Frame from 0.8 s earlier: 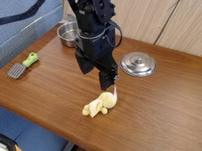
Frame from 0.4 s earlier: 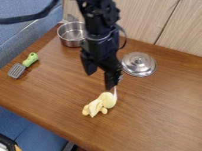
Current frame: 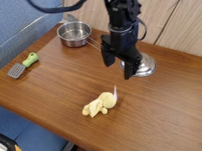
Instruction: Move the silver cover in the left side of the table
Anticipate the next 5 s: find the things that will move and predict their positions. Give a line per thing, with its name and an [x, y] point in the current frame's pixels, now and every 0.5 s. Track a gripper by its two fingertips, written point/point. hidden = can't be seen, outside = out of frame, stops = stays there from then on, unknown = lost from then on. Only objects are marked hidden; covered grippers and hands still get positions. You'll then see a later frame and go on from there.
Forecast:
silver pot lid: [138, 64] [138, 64] [138, 64] [129, 63] [114, 63] [99, 62] [68, 70] [46, 87] [44, 92] [46, 95] [47, 96]
black robot gripper: [109, 65]/[128, 78] [125, 57]/[142, 67] [131, 58]/[141, 65] [124, 58]/[132, 63] [110, 58]/[116, 62] [95, 57]/[100, 61] [64, 66]/[70, 69] [42, 83]/[47, 86] [39, 89]/[44, 92] [35, 85]/[47, 90] [28, 70]/[50, 78]

